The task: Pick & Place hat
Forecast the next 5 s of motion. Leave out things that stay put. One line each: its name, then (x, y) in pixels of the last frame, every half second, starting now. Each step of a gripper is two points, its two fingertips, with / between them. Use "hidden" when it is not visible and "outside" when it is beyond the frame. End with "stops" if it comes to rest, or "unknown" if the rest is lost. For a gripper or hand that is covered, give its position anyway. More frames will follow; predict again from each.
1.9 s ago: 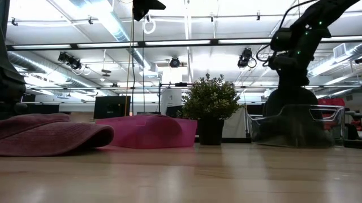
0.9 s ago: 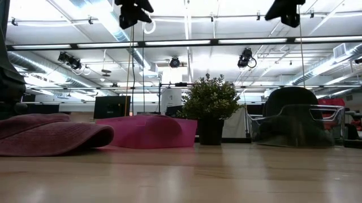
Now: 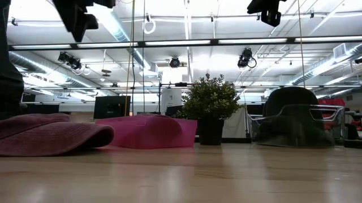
dusty pink baseball cap: (49, 135) (49, 135) (49, 135) (49, 135) (55, 135) (81, 85) (111, 51) (143, 27) (176, 3) hidden hidden
robot's left gripper: (78, 41)/(71, 31) (52, 72)/(39, 68) (33, 104)/(11, 101) (28, 129)/outside (37, 138)/(26, 140) (61, 90)/(61, 90) outside outside outside outside outside
robot's right gripper: (249, 10)/(249, 13) (247, 9)/(248, 12) (244, 6)/(244, 9) (242, 4)/(242, 7) (241, 4)/(242, 7) (242, 4)/(242, 7) outside/(243, 3) outside outside/(210, 3) outside outside

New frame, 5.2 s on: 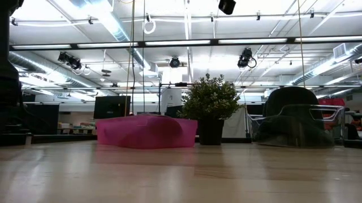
dusty pink baseball cap: hidden hidden (165, 45) (156, 70) (147, 94) (140, 108) (137, 112) (136, 114) (138, 111) stops
robot's left gripper: outside outside (162, 25)/(162, 25) (153, 55)/(153, 55) (146, 79)/(146, 79) (135, 100)/(135, 100) (132, 104)/(132, 104) (130, 108)/(130, 108) (137, 97)/(140, 95) (132, 103)/(134, 104) (134, 102)/(134, 100)

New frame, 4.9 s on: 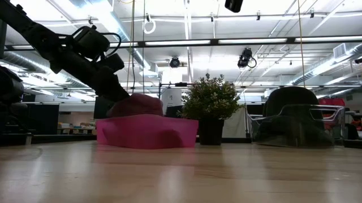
robot's left gripper: (134, 103)/(134, 101) (131, 90)/(129, 86) (126, 53)/(123, 44) outside outside (99, 16)/(99, 16) (107, 36)/(107, 36) (109, 62)/(109, 62) (102, 61)/(102, 61) stops

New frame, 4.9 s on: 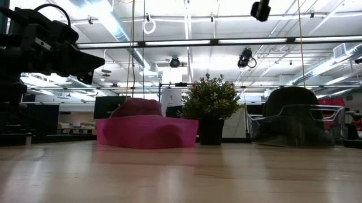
robot's right gripper: outside outside outside outside outside (313, 9)/(313, 10) (323, 0)/(322, 1) (304, 40)/(304, 40) (302, 57)/(302, 57) stops

